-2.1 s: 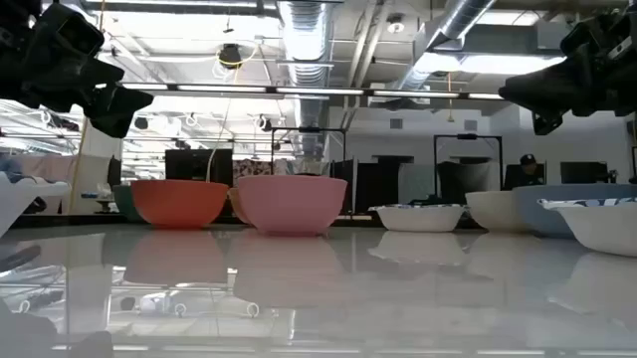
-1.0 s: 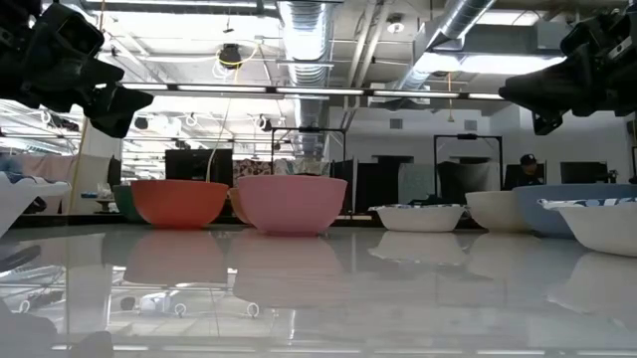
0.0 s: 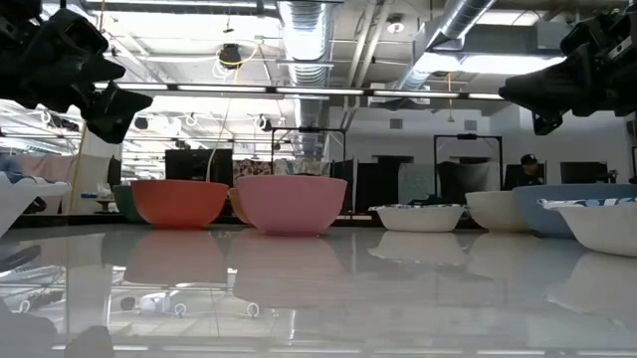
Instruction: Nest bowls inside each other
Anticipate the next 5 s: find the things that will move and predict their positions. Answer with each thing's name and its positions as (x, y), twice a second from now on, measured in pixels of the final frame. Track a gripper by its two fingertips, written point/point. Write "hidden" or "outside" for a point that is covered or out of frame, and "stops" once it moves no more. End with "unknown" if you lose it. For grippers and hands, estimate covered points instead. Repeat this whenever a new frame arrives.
robot's left gripper: (148, 99)/(123, 71) (157, 103)/(148, 67) (164, 49)/(152, 11) outside outside outside outside outside outside outside outside
robot's right gripper: (496, 96)/(489, 105) (496, 96)/(489, 105) (495, 80)/(490, 95) (486, 89)/(484, 105) outside outside outside (525, 71)/(523, 78) outside outside outside

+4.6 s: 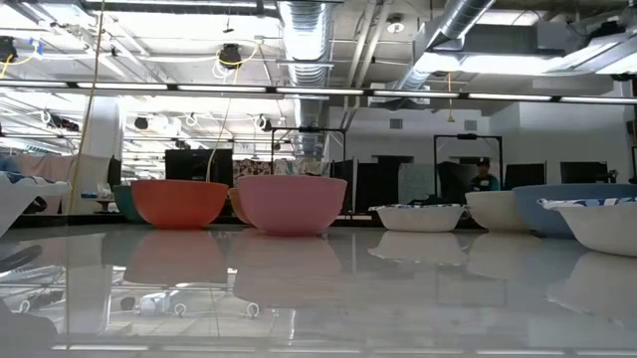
white paper bowl with blue pattern: (619, 227) (619, 227) (615, 210) (610, 189) hidden hidden hidden hidden hidden hidden hidden

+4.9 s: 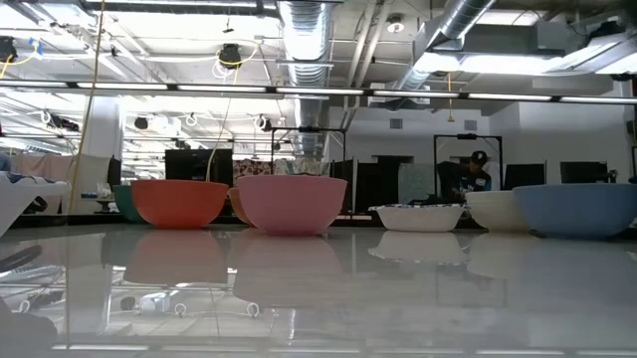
white paper bowl with blue pattern: (6, 206) (6, 206) (6, 206) (6, 206) (6, 206) (6, 206) (6, 206) (12, 212) (121, 175) (263, 52) (303, 14)
robot's left gripper: outside outside outside (41, 34)/outside (37, 115)/outside (6, 186)/outside outside outside (133, 140)/(133, 140) (215, 47)/(215, 47) (260, 0)/(260, 0)
robot's right gripper: outside (567, 228)/(566, 228) (487, 52)/(486, 62) outside/(489, 21) outside/(503, 31) outside/(511, 34) (520, 7)/(515, 39) (518, 12)/(514, 41) (471, 22)/(482, 42) (422, 2)/(440, 20) outside

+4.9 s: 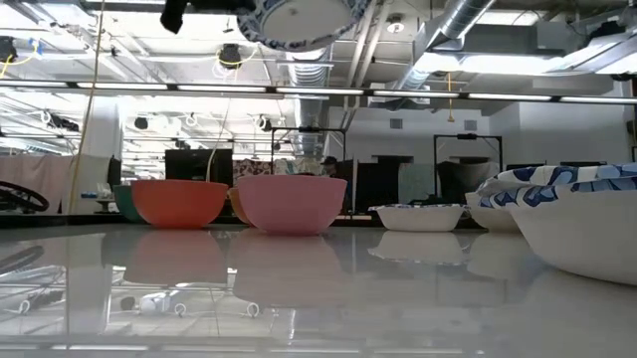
white paper bowl with blue pattern: (302, 14) (309, 15) (316, 16) (349, 45) (454, 41) (535, 36) (578, 112) (612, 179) (612, 187) (614, 186) (606, 191)
robot's left gripper: (256, 5)/(256, 5) outside outside (262, 18)/outside (250, 34)/(264, 4) (246, 28)/outside (245, 31)/(259, 1) (245, 34)/(260, 5) (246, 39)/(261, 10) (246, 41)/(260, 13) (243, 45)/(258, 18)
robot's right gripper: outside outside (355, 5)/(356, 6) (394, 42)/(394, 43) (519, 2)/(520, 2) outside outside outside outside outside (612, 37)/outside

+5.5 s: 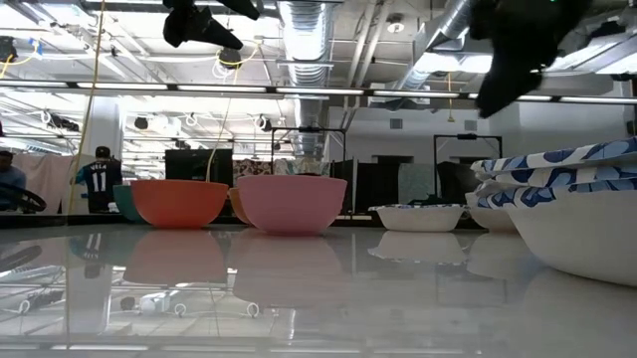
white paper bowl with blue pattern: (419, 217) (419, 217) (419, 217) (410, 191) (388, 124) (392, 40) (480, 24) (563, 84) (578, 106) (590, 119) (595, 123)
robot's left gripper: (243, 44)/(258, 18) (241, 47)/(256, 24) (238, 50)/(253, 28) (237, 51)/(252, 31) (237, 51)/(252, 31) (234, 52)/(251, 34) (231, 53)/(249, 37) (226, 57)/(246, 44) (222, 63)/(243, 53) (220, 68)/(241, 58) (219, 68)/(241, 57)
robot's right gripper: (464, 113)/(467, 122) (441, 179)/(434, 171) (435, 219)/(432, 209) (416, 193)/(416, 193) (389, 103)/(389, 103) outside outside outside outside outside outside

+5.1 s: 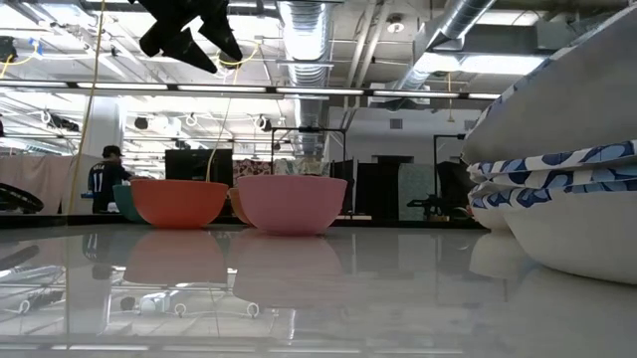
white paper bowl with blue pattern: (595, 123) (600, 174) stops
red plastic bowl: (179, 203) (179, 203) (179, 203) (179, 203) (179, 203) (179, 203) (179, 203) (179, 203) (181, 202) (196, 198) (208, 173)
robot's left gripper: (219, 68)/(241, 57) (220, 69)/(242, 57) (237, 64)/(254, 38) (207, 101)/(228, 83) (192, 156)/(209, 152) (201, 160)/(207, 163) (197, 168)/(201, 169) (189, 198)/(191, 199) (189, 200)/(189, 200) (190, 192)/(190, 192) (195, 162)/(195, 162)
robot's right gripper: outside outside (628, 29)/(616, 49) (545, 37)/(556, 48) (510, 41)/(526, 51) (499, 38)/(513, 48) (492, 48)/(506, 55) (493, 47)/(507, 55) (492, 47)/(507, 55) (492, 47)/(506, 54) (485, 45)/(502, 53)

